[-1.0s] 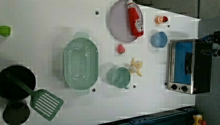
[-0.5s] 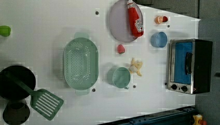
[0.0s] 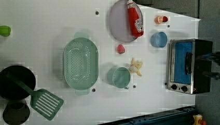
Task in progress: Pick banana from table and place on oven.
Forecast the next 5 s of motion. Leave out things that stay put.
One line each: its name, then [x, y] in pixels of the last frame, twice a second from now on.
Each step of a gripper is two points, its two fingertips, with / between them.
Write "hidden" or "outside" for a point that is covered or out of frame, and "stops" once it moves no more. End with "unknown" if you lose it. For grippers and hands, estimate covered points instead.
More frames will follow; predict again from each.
peeled toy banana: [136, 67] [136, 67] [136, 67] [136, 67] [136, 68] [140, 69] [172, 67] [215, 60] [217, 65] [206, 73] [205, 69]
robot gripper: [196, 58]/[202, 74] [162, 62]/[169, 75] [145, 61]/[154, 72] [135, 64]/[144, 73] [134, 65]/[139, 71] [138, 67]/[142, 70] [172, 64]/[176, 68] outside outside [207, 69]/[211, 74] [211, 63]/[217, 75]

